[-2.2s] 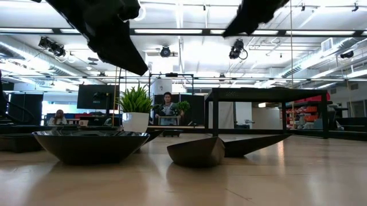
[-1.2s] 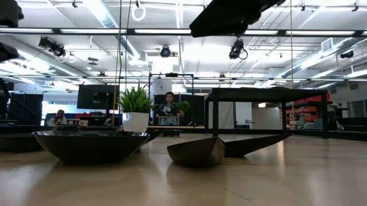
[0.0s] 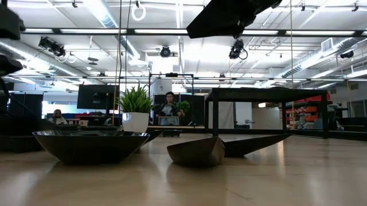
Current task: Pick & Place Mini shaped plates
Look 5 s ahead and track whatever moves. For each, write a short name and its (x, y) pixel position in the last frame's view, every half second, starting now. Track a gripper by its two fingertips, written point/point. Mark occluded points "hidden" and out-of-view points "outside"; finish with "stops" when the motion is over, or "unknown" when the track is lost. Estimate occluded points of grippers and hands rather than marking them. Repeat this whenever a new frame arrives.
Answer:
black rounded mini dish: (15, 143) (79, 27) (142, 8) (149, 3) (153, 4) (159, 8) (198, 39) (264, 38) (273, 62) (274, 68) (275, 76)
robot's left gripper: outside (58, 12)/(58, 12) outside outside outside outside (130, 12)/(124, 12) (116, 46)/(115, 49) (117, 57)/(116, 61) (122, 53)/(121, 55) (120, 49)/(118, 50)
robot's right gripper: (189, 31)/(190, 35) outside outside outside outside outside (209, 31)/(208, 31) (262, 33)/(262, 33) (267, 59)/(267, 59) (267, 68)/(267, 68) (270, 75)/(271, 75)

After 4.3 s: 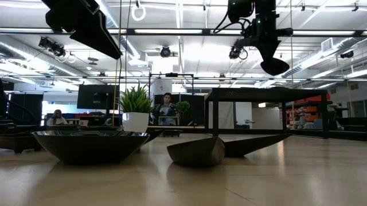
black rounded mini dish: (275, 66) (273, 71) (279, 82) (274, 84) (275, 84) stops
robot's left gripper: (121, 54)/(120, 57) (121, 51)/(120, 52) (120, 48)/(118, 50) (122, 46)/(121, 47) stops
robot's right gripper: (267, 64)/(267, 64) (266, 69)/(266, 69) (273, 83)/(273, 83) (269, 84)/(269, 83) (270, 84)/(270, 84) (270, 85)/(272, 83) (274, 80)/(277, 79) (274, 79)/(274, 79) stops

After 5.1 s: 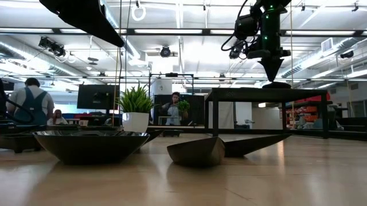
robot's left gripper: (124, 45)/(123, 45) (124, 44)/(123, 44) (124, 44)/(123, 44) (124, 44)/(123, 44) (124, 44)/(123, 44) (124, 44)/(123, 44) (124, 44)/(123, 44) (94, 63)/(81, 60) (24, 92)/outside (15, 137)/outside (15, 136)/outside
robot's right gripper: (271, 81)/(271, 81) (269, 80)/(269, 80) (272, 83)/(272, 83) (271, 83)/(272, 83) (274, 82)/(274, 82) (261, 78)/(261, 78) (196, 24)/(196, 24) (213, 44)/(213, 49) (210, 42)/(211, 52) (207, 45)/(209, 53) (207, 45)/(209, 53)

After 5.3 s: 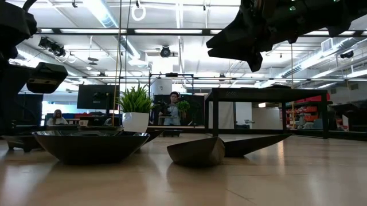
black square mini plate: (26, 142) (25, 142) (31, 142) (57, 118) (93, 70) (131, 18) (147, 5) (150, 3) (206, 23) (244, 55) (245, 81)
robot's left gripper: (8, 135)/(7, 135) (21, 130)/outside (18, 140)/(12, 142) (33, 114)/(33, 114) (106, 14)/(106, 14) outside outside outside outside (143, 39)/(140, 38) (145, 55)/(143, 56)
robot's right gripper: (207, 45)/(209, 53) (207, 45)/(209, 53) (207, 46)/(209, 54) (206, 39)/(207, 47) outside outside outside outside (206, 15)/(206, 15) (246, 55)/(246, 55) (244, 80)/(244, 80)

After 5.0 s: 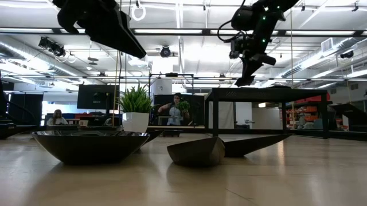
long black boat-shaped dish: (245, 145) (245, 145) (245, 145) (245, 145) (245, 145) (245, 145) (245, 145) (245, 145) (242, 145) (225, 143) (208, 141)
robot's left gripper: (145, 55)/(143, 56) (148, 51)/(146, 52) (148, 51)/(146, 52) (148, 51)/(146, 52) (148, 51)/(146, 52) (147, 52)/(145, 52) (137, 53)/(135, 52) (138, 52)/(136, 51) (143, 45)/(142, 43) (146, 41)/(145, 37) (146, 41)/(145, 37)
robot's right gripper: (244, 80)/(244, 80) (244, 84)/(244, 84) (247, 84)/(245, 82) (251, 83)/(250, 83) (244, 80)/(243, 79) (218, 59)/(218, 59) (210, 6)/(207, 11) (282, 33)/(236, 71) (273, 139)/(244, 130) (261, 150)/(245, 134) (231, 146)/(222, 129)

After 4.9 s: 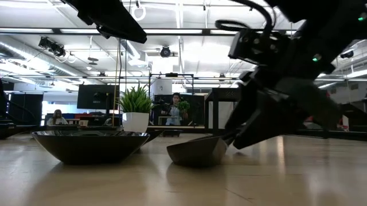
long black boat-shaped dish: (212, 141) (192, 141) (180, 140) stops
robot's left gripper: (146, 41)/(145, 37) (146, 41)/(145, 37) (146, 41)/(145, 37) (143, 29)/(142, 23) (150, 15)/(151, 7) (157, 38)/(160, 30) (167, 31)/(170, 21) (167, 30)/(170, 21) (167, 29)/(169, 20) (162, 30)/(165, 21) (123, 33)/(123, 31)
robot's right gripper: (235, 146)/(227, 129) (189, 118)/(189, 109) (201, 105)/(196, 113) (225, 136)/(213, 132) (230, 161)/(216, 149) (225, 160)/(223, 153) (196, 154)/(204, 149) (178, 150)/(190, 145) (172, 147)/(186, 143) (178, 119)/(190, 116) (187, 90)/(188, 96)

